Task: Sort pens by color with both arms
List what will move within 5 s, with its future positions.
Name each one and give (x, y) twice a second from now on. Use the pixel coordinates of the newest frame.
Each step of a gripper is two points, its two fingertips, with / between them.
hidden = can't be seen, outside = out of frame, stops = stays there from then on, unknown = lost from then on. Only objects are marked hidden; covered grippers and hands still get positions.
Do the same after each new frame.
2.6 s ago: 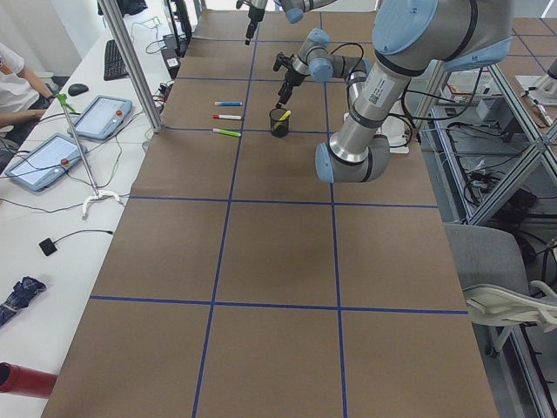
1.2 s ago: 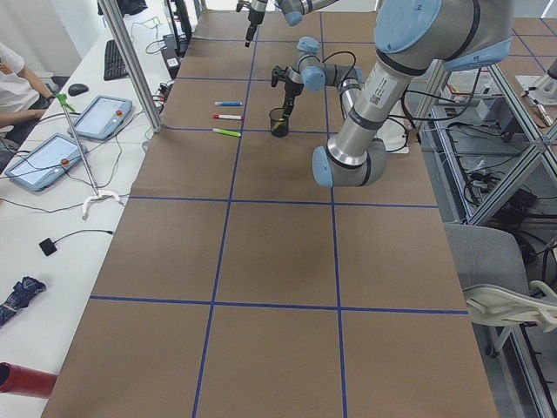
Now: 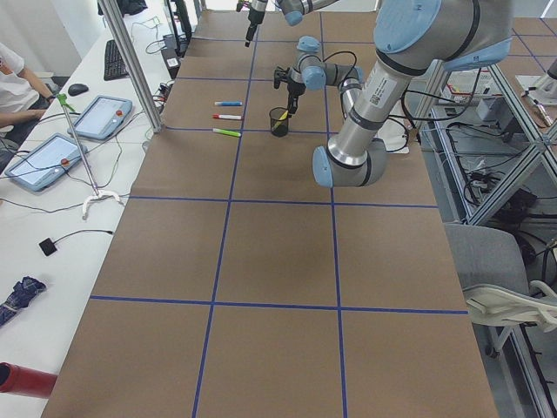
yellow marker pen: (280, 120) (280, 120) (279, 117) (279, 114) (278, 111) (263, 99) (241, 107) (218, 120) (217, 128) (219, 136) (221, 141)
robot's left gripper: (289, 118)/(289, 112) (289, 118)/(289, 112) (289, 118)/(289, 111) (289, 116)/(289, 113) (287, 104)/(287, 101) (275, 93)/(275, 90) (242, 102)/(242, 99) (225, 125)/(225, 121) (227, 137)/(227, 134) (230, 139)/(230, 135) (232, 138)/(231, 135)

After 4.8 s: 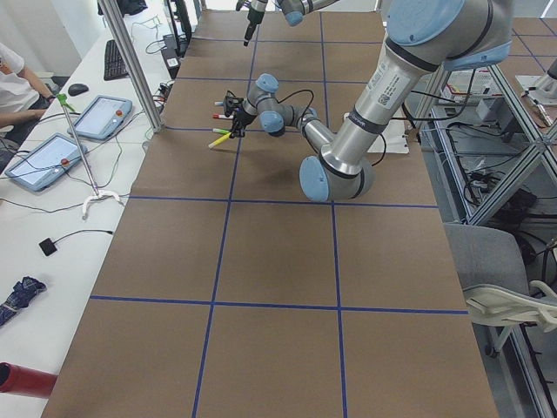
robot's left gripper: (231, 138)/(231, 135) (233, 142)/(232, 130) (235, 140)/(235, 124) (231, 158)/(236, 144) (222, 212)/(233, 192) (232, 267)/(241, 240) (239, 283)/(248, 255) (247, 281)/(255, 253) (247, 276)/(255, 248) (251, 268)/(259, 240) (252, 267)/(260, 240)
robot's right gripper: (246, 47)/(250, 40) (246, 47)/(250, 40) (246, 48)/(249, 41) (246, 46)/(249, 38) (252, 29)/(252, 20) (267, 21)/(266, 13) (270, 19)/(269, 11) stops

